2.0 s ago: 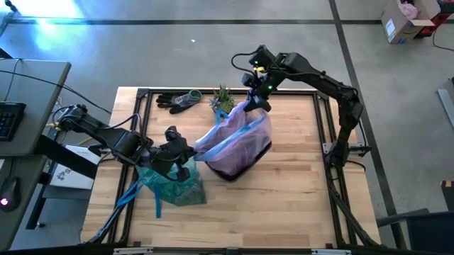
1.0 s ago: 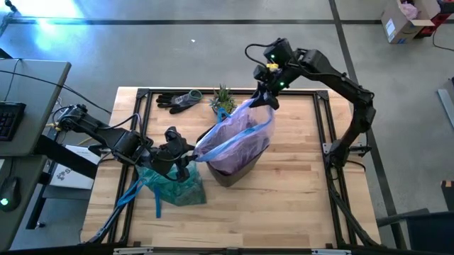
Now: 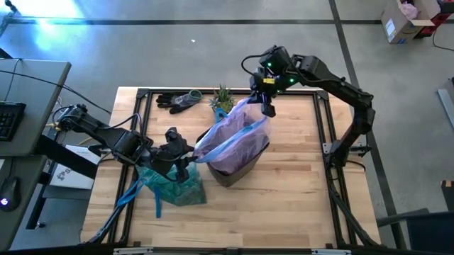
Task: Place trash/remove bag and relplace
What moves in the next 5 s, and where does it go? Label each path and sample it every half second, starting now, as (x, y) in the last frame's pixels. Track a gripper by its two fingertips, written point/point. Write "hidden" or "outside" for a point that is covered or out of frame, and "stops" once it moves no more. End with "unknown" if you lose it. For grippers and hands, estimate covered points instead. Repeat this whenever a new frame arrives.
robot's right gripper: (247, 103)/(247, 103) (246, 99)/(246, 99) (245, 103)/(245, 103) (249, 117)/(249, 117) (248, 122)/(248, 122) (251, 123)/(251, 123) (258, 113)/(259, 111) (266, 111)/(266, 106) (253, 126)/(253, 120) (257, 138)/(256, 136) (260, 138)/(260, 138)

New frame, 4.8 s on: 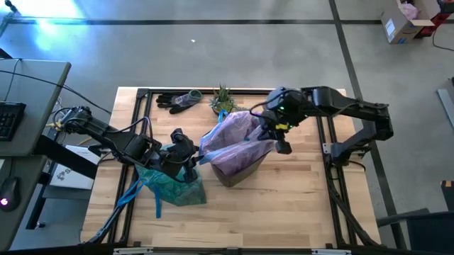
robot's left gripper: (203, 149)/(206, 155) (203, 149)/(205, 154) (203, 150)/(205, 155) (203, 150)/(205, 156) (203, 150)/(205, 156) (202, 151)/(205, 158) (194, 144)/(198, 153) (197, 138)/(201, 148) (200, 139)/(203, 146) (200, 140)/(200, 140) (200, 141)/(200, 141)
robot's right gripper: (258, 141)/(258, 141) (262, 134)/(262, 132) (255, 144)/(253, 134) (255, 151)/(253, 147) (257, 142)/(257, 142) (257, 147)/(257, 147) (250, 149)/(250, 149) (241, 155)/(241, 155) (239, 162)/(239, 162) (240, 160)/(240, 160) (235, 159)/(234, 157)

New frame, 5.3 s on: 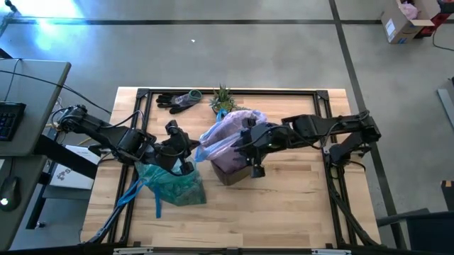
purple trash bag with blue drawstring: (232, 140) (233, 140) (232, 140) (232, 140) (232, 142) (234, 147) (235, 149) stops
robot's left gripper: (200, 142)/(200, 142) (200, 143)/(200, 143) (200, 143)/(200, 143) (200, 143)/(200, 143) (199, 136)/(199, 136) (203, 140)/(203, 140) (206, 141)/(206, 141) (206, 139)/(206, 139) (202, 139)/(204, 142) (205, 151)/(207, 157) (207, 174)/(208, 180)
robot's right gripper: (233, 158)/(232, 148) (238, 140)/(237, 131) (239, 151)/(237, 141) (239, 152)/(239, 151) (243, 169)/(243, 169) (236, 188)/(236, 188) (233, 183)/(233, 183) (238, 188)/(238, 188) (238, 201)/(236, 186) (262, 194)/(264, 179) (270, 191)/(274, 182)

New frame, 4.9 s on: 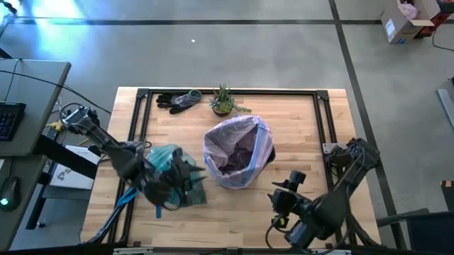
purple trash bag with blue drawstring: (238, 152) (238, 152) (238, 152) (239, 149) (241, 146) (242, 143) stops
robot's left gripper: (205, 168)/(207, 173) (217, 187)/(218, 193) (219, 187)/(221, 191) (210, 174)/(213, 178) (209, 164)/(212, 168) (206, 169)/(210, 173) (207, 175)/(210, 179) (206, 180)/(209, 184) (206, 180)/(209, 185) (207, 182)/(210, 187) (208, 184)/(211, 188)
robot's right gripper: (269, 194)/(272, 184) (278, 174)/(283, 170) (272, 160)/(277, 158) (262, 167)/(267, 164) (246, 189)/(249, 184) (251, 193)/(253, 186) (252, 141)/(257, 136) (249, 146)/(252, 140) (257, 147)/(256, 140) (259, 151)/(257, 144) (262, 148)/(260, 142)

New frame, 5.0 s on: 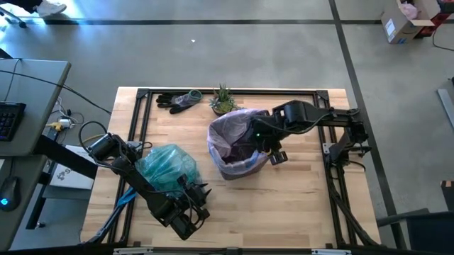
robot's right gripper: (262, 148)/(260, 142) (262, 140)/(262, 140) (270, 149)/(270, 149) (262, 147)/(260, 136) (261, 148)/(257, 134) (258, 153)/(255, 146) (265, 151)/(265, 151) (270, 164)/(270, 164) (275, 169)/(275, 169) (272, 168)/(272, 168) (270, 172)/(270, 172)

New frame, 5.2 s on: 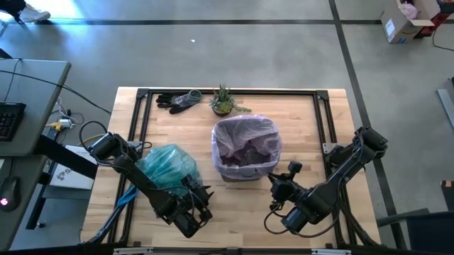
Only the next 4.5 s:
robot's left gripper: (211, 187)/(213, 191) (211, 187)/(213, 192) (208, 184)/(210, 189) (186, 154)/(189, 160) (157, 117)/(160, 122) (158, 127)/(160, 131) (167, 144)/(168, 149) (187, 153)/(189, 158) (178, 145)/(180, 149) (179, 142)/(180, 144)
robot's right gripper: (269, 174)/(269, 174) (267, 186)/(271, 176) (273, 200)/(277, 188) (296, 181)/(300, 167) (320, 132)/(323, 120) (304, 150)/(306, 140) (293, 174)/(293, 164) (290, 177)/(290, 167) (290, 165)/(291, 156) (296, 147)/(296, 140)

